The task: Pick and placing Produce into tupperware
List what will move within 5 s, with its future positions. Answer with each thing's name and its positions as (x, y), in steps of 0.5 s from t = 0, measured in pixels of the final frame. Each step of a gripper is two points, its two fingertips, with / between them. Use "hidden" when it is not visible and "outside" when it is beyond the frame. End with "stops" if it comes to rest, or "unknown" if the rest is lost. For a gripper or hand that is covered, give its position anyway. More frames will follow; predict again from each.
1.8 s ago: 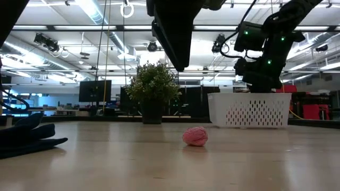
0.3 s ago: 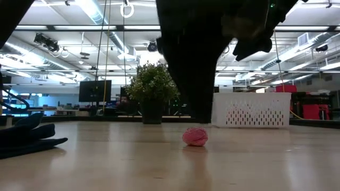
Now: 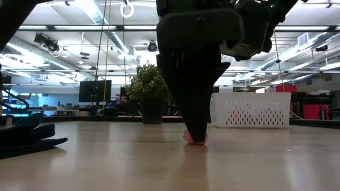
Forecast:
pink round produce: (195, 137) (201, 131) (218, 108) (234, 75) (236, 87) (236, 118) stops
robot's left gripper: (194, 132)/(199, 139) (198, 132)/(201, 136) (218, 109)/(220, 109) (235, 73)/(238, 74) (235, 82)/(239, 81) (234, 87)/(240, 88) (217, 72)/(222, 72) (178, 52)/(181, 50) stops
robot's right gripper: (234, 55)/(237, 61) (235, 56)/(238, 61) (303, 62)/(301, 69) (331, 93)/(328, 95) (338, 113)/(332, 117) (306, 97)/(304, 104) outside outside outside outside outside

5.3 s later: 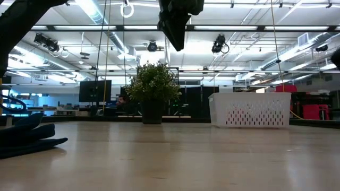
pink round produce: hidden (271, 25) (267, 68) (261, 91) (254, 114) (253, 119) stops
robot's left gripper: (179, 51)/(182, 49) (179, 51)/(181, 49) (180, 51)/(182, 49) (185, 49)/(188, 48) (172, 51)/(174, 50) (161, 35)/(163, 33) outside outside outside outside outside
robot's right gripper: outside (273, 28)/(273, 29) (266, 67)/(268, 66) (262, 85)/(265, 84) (250, 63)/(255, 65) outside/(276, 9) outside/(298, 11) outside outside outside outside

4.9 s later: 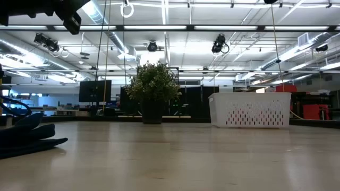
robot's left gripper: outside outside outside (92, 1)/outside (92, 1)/outside (92, 1)/outside (95, 8)/(89, 0) (97, 19)/(92, 12) (85, 13)/(80, 4) (82, 18)/(76, 10) (83, 32)/(78, 25)
robot's right gripper: outside outside outside/(277, 15) outside/(284, 14) (301, 5)/(281, 20) (311, 1)/(288, 18) (311, 2)/(287, 18) (310, 17)/(287, 32) (311, 30)/(289, 46) stops

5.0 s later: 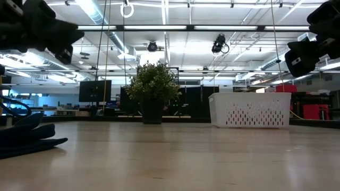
robot's left gripper: (83, 32)/(78, 25) (83, 43)/(77, 36) stops

